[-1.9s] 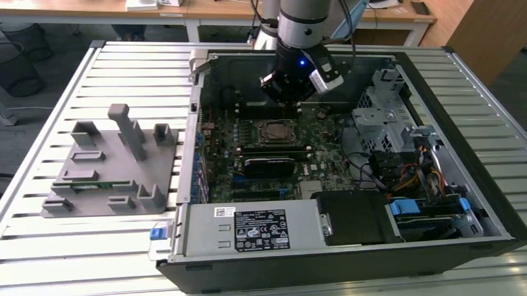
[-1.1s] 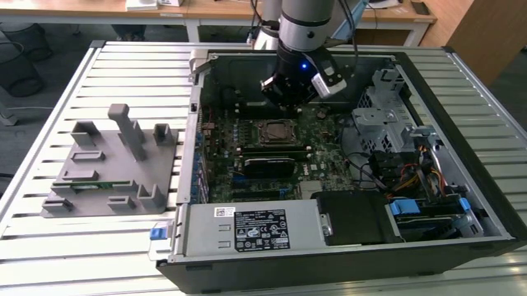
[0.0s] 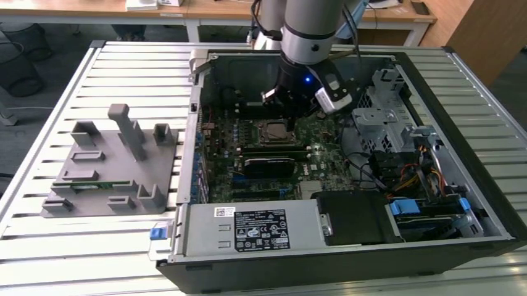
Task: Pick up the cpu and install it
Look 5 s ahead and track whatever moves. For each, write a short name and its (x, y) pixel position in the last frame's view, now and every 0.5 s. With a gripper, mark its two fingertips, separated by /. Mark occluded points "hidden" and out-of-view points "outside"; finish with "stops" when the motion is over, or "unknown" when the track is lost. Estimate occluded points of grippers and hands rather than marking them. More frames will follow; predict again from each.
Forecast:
thin metal CPU socket lever: (293, 133) (293, 133) (292, 133) (290, 134) (288, 135) (287, 137) (285, 138) (283, 139) (281, 141) stops
gripper: (289, 131)/(288, 131) (287, 131)/(287, 131) (288, 135)/(287, 135) (287, 138)/(287, 138) (283, 140)/(283, 140) (277, 140)/(277, 140) (275, 139)/(275, 139) (274, 141)/(274, 141) (271, 144)/(271, 144) stops

